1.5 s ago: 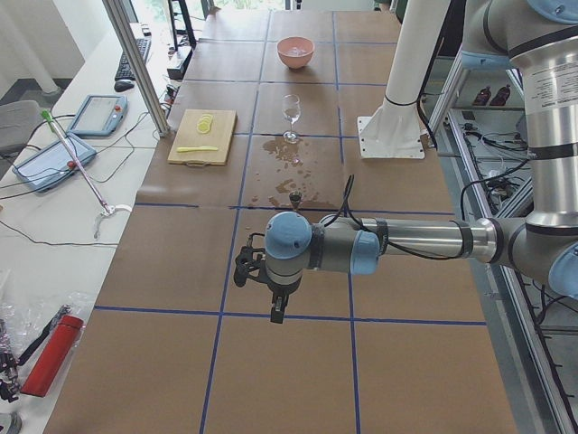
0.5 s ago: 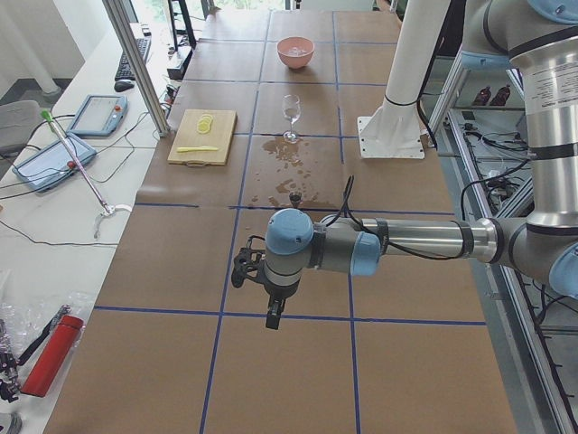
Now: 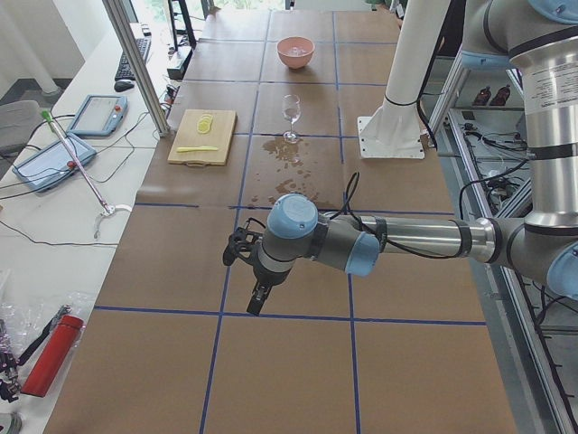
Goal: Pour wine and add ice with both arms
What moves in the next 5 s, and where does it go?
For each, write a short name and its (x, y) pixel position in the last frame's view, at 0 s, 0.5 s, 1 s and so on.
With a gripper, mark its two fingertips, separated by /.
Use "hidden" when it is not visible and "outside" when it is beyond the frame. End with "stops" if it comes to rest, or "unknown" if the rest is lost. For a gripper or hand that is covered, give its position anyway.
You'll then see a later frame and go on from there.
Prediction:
robot's left gripper: (254, 310)/(268, 280) (228, 282)/(249, 257) (223, 254)/(247, 232) (225, 219)/(245, 198) (240, 196)/(254, 175) (262, 195)/(272, 175) (282, 197)/(290, 178) (288, 204)/(295, 186) (290, 211)/(296, 193) (290, 216)/(296, 197) (290, 217)/(295, 200)

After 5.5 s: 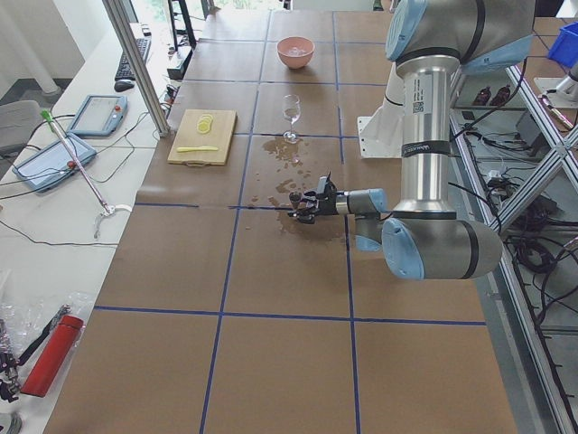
steel jigger: (295, 206) (295, 206) (295, 205) (294, 204) (296, 194) (298, 182) (306, 150) (300, 132) (297, 121) (296, 111) (295, 105)
robot's left gripper: (288, 214)/(292, 201) (288, 214)/(292, 202) (289, 213)/(293, 202) (290, 208)/(291, 203) (289, 205)/(291, 201) (290, 186)/(293, 183) (299, 153)/(302, 151) (296, 134)/(301, 133) (291, 123)/(295, 122) (291, 110)/(296, 108) (292, 110)/(296, 109)

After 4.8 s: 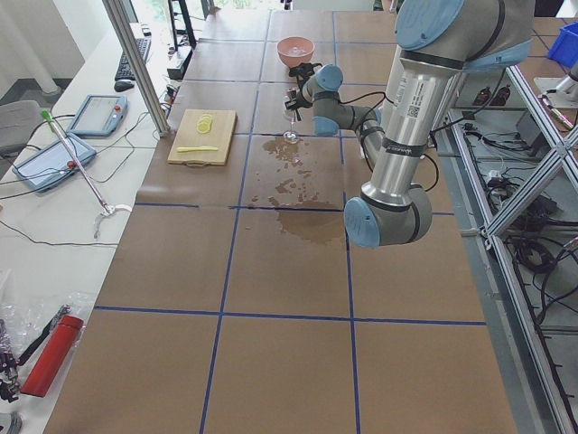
robot's left gripper: (291, 109)/(296, 108) (292, 111)/(296, 109) (296, 113)/(301, 112) (300, 113)/(305, 112) (301, 113)/(305, 112) stops

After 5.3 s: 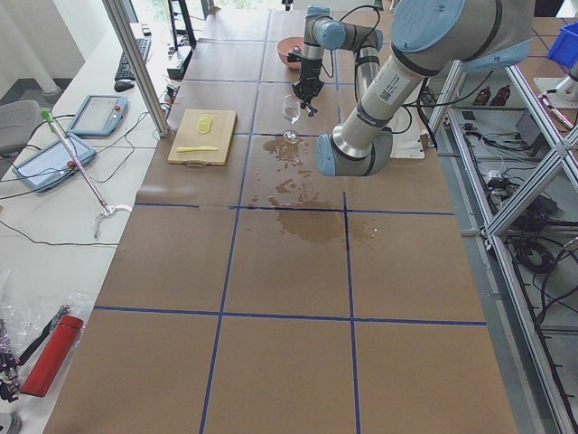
steel jigger: (305, 102) (305, 102) (304, 101) (301, 104) (298, 108) (290, 115) (285, 132) (280, 149) (279, 167) (281, 187) (288, 200)
robot's left gripper: (303, 110)/(308, 109) (303, 110)/(307, 110) (302, 109)/(307, 108) (302, 107)/(306, 107) (296, 113)/(300, 112) (285, 119)/(289, 118) (283, 127)/(287, 125) (281, 148)/(284, 145) (268, 178)/(271, 175) (272, 195)/(274, 192) (285, 207)/(287, 202)

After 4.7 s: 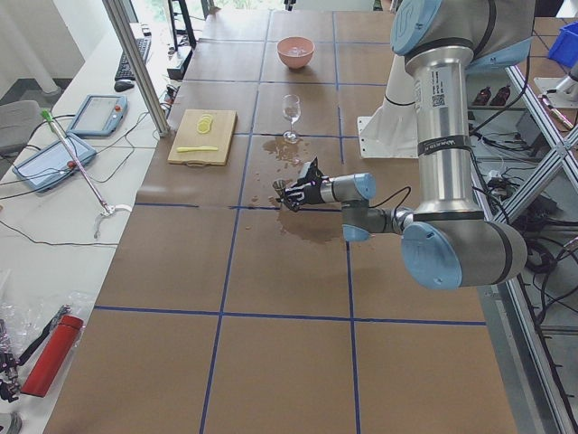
steel jigger: (282, 193) (292, 203) (295, 203) stops
robot's left gripper: (277, 200)/(279, 195) (288, 208)/(289, 204) (291, 208)/(293, 203) (292, 207)/(294, 203) (292, 207)/(294, 202) (292, 211)/(297, 198) (291, 211)/(297, 192) (289, 207)/(295, 187) (288, 202)/(295, 181) (288, 186)/(297, 167) (268, 181)/(281, 166)

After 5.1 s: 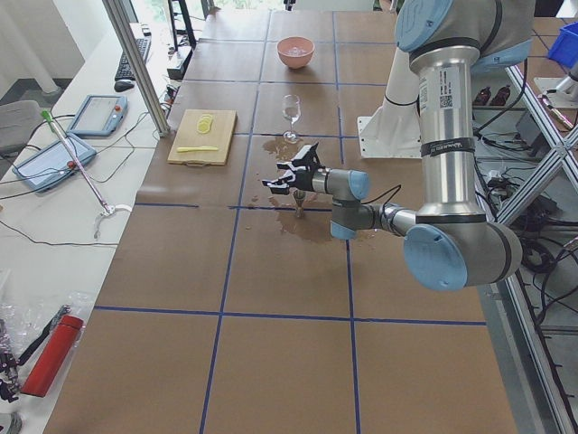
robot's left gripper: (264, 182)/(277, 167) (231, 202)/(251, 191) (212, 241)/(233, 224) (221, 298)/(236, 271) (254, 324)/(257, 291) (260, 317)/(261, 284) stops
robot's right gripper: (290, 11)/(286, 4) (290, 11)/(286, 4) (290, 11)/(286, 5) (290, 11)/(286, 5) (290, 11)/(287, 5) (290, 13)/(287, 8) (289, 30)/(288, 24) (293, 44)/(292, 38) (297, 50)/(296, 45) stops

